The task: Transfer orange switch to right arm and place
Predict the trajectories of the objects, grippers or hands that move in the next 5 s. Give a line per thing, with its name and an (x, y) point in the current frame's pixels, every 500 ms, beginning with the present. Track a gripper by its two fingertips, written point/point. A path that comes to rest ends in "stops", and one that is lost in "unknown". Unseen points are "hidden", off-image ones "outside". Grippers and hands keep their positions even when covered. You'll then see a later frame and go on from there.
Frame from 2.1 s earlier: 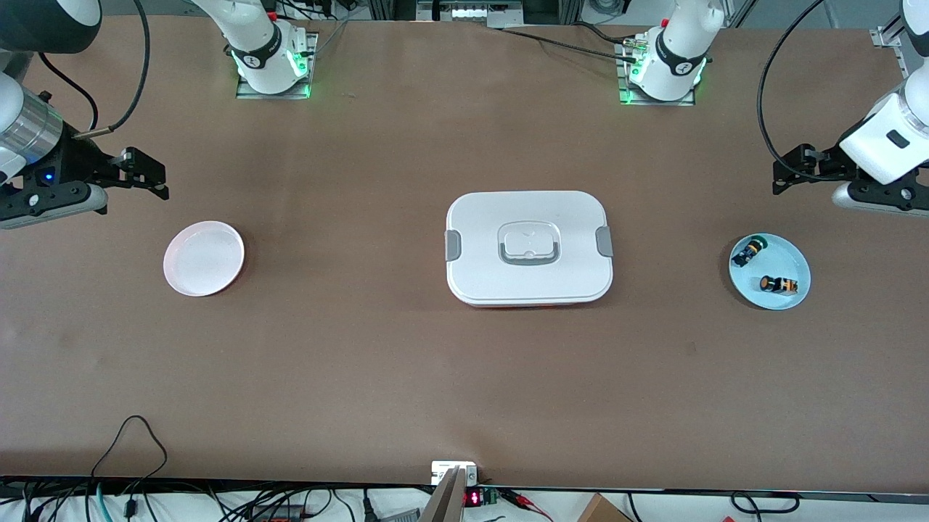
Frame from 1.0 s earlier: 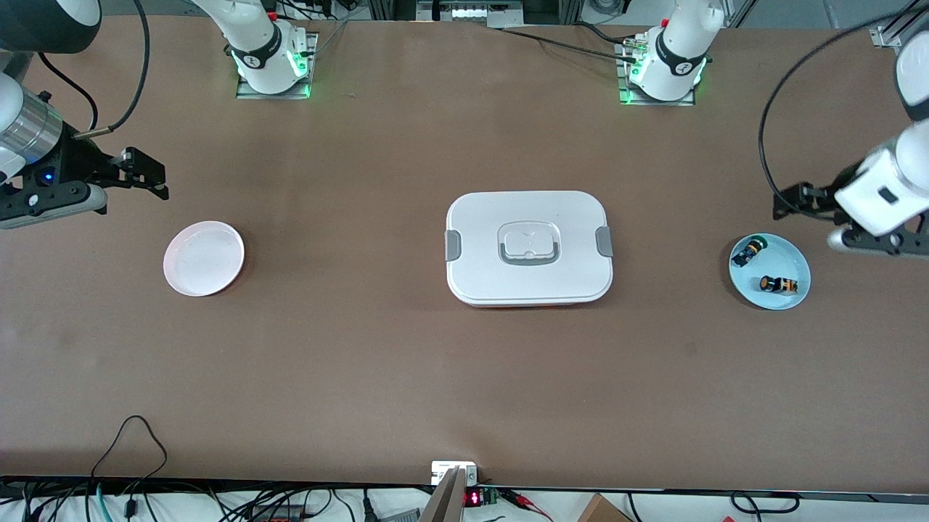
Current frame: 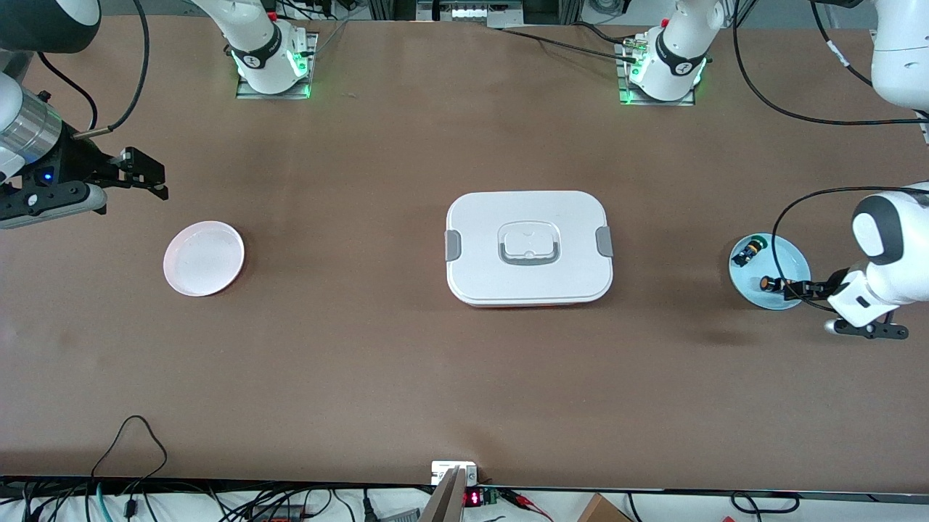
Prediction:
orange and black switch: (778, 284) (778, 284) (778, 284) (779, 284) (780, 278) (728, 265) (636, 252) (550, 236) (495, 228) (470, 222) (464, 220)
robot's left gripper: (787, 297)/(829, 300) (770, 290)/(810, 296) (761, 284)/(799, 291) (763, 283)/(791, 288) (775, 279)/(806, 288) (716, 256)/(739, 275) (626, 228)/(630, 261) (545, 210)/(541, 253) (482, 203)/(482, 248) (460, 196)/(461, 240) (460, 198)/(461, 241)
robot's right gripper: (106, 209)/(163, 196) (106, 209)/(163, 196) (106, 209)/(163, 196) (106, 209)/(163, 196) (106, 209)/(163, 196) (104, 212)/(162, 198) (153, 209)/(203, 188) (270, 204)/(291, 181) (364, 219)/(365, 209) (418, 224)/(416, 221) (443, 223)/(439, 225)

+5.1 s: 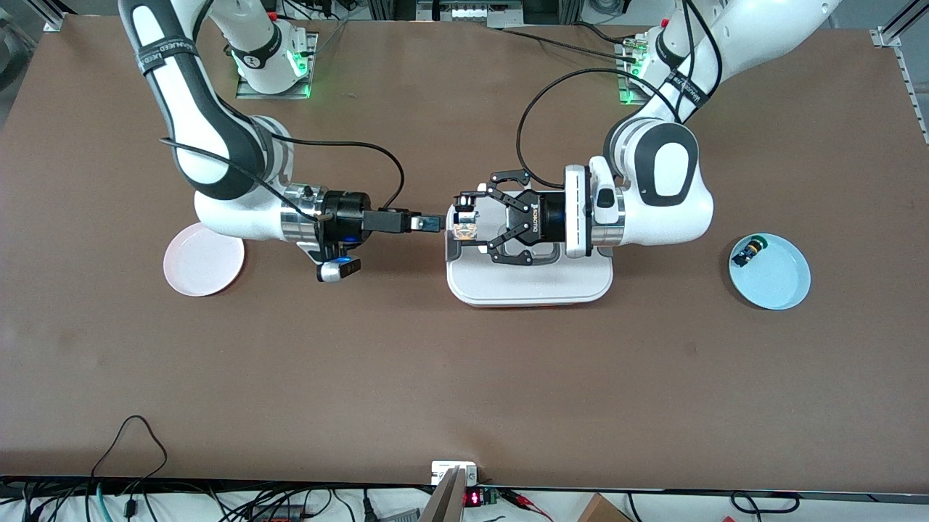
orange and black switch: (464, 220) (464, 220) (464, 220) (464, 220) (463, 221) (461, 222) (432, 230) (370, 226) (297, 212) (240, 212) (222, 237)
robot's left gripper: (460, 199)/(461, 242) (460, 200)/(461, 243) (460, 200)/(461, 242) (459, 200)/(460, 242) (460, 200)/(461, 242) (464, 193)/(466, 250) (470, 196)/(472, 253) (505, 197)/(502, 254) (562, 186)/(556, 239) (608, 167)/(613, 213) (666, 195)/(685, 232)
robot's right gripper: (446, 223)/(442, 225) (461, 223)/(461, 225) (469, 222)/(469, 224) (476, 219)/(477, 221) (478, 221)/(479, 221) (476, 224)/(477, 224) (457, 233)/(457, 234) (389, 230)/(386, 230) (308, 205)/(306, 201) (246, 212)/(253, 207) (215, 244)/(230, 240)

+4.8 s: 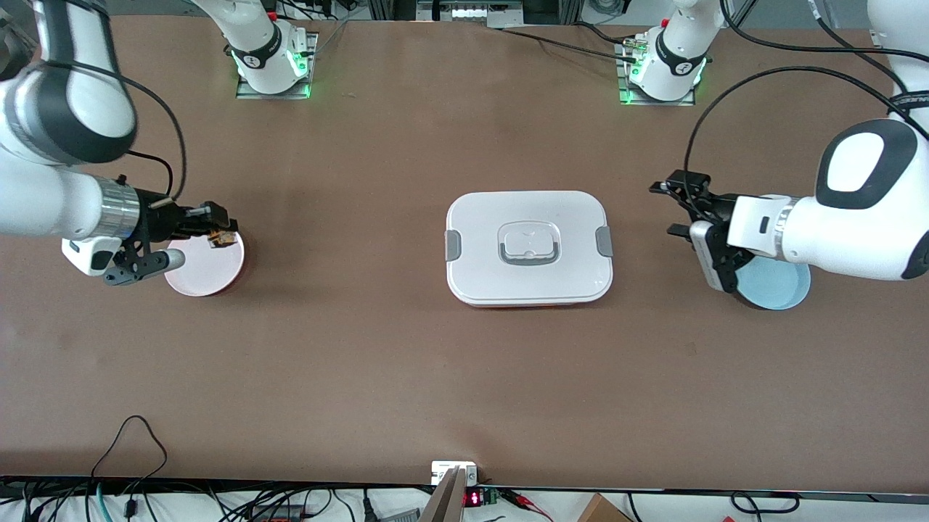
orange and black switch: (219, 228) (229, 256) (206, 258) stops
robot's left gripper: (650, 187)/(666, 226) (694, 211)/(724, 244) (718, 217)/(765, 246) (752, 222)/(809, 242) (782, 224)/(842, 232) (772, 195)/(832, 199) (770, 197)/(829, 201) (772, 197)/(830, 201) (771, 198)/(830, 202) stops
robot's right gripper: (221, 230)/(235, 226) (222, 266)/(236, 263) (197, 262)/(212, 259) (197, 264)/(211, 262) (173, 267)/(208, 261) (134, 228)/(184, 217) (98, 180)/(153, 169) (90, 176)/(147, 166) stops

